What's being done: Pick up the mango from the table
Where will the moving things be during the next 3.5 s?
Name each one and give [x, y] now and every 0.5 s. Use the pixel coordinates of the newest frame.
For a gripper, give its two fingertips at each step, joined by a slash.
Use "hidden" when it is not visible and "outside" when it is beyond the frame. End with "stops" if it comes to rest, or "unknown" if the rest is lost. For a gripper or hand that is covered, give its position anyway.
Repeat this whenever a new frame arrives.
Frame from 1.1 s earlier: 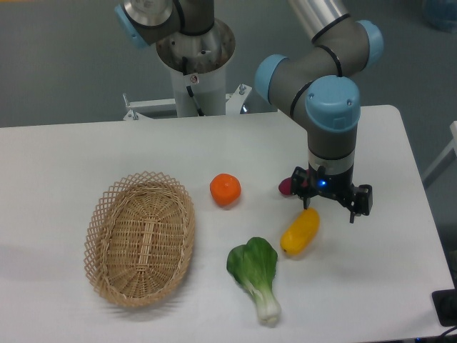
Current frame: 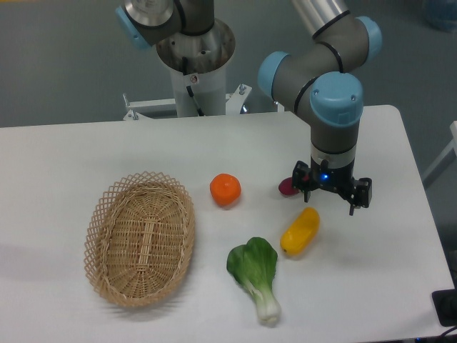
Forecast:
yellow mango: [300, 232] [300, 232] [300, 232] [300, 232] [293, 232] [301, 232] [294, 231] [286, 229]
gripper: [352, 211]/[310, 199] [338, 217]/[300, 205] [322, 230]/[286, 215] [312, 237]/[278, 221] [302, 236]/[286, 229] [311, 235]/[297, 229] [316, 237]/[298, 234] [297, 232]/[277, 229]

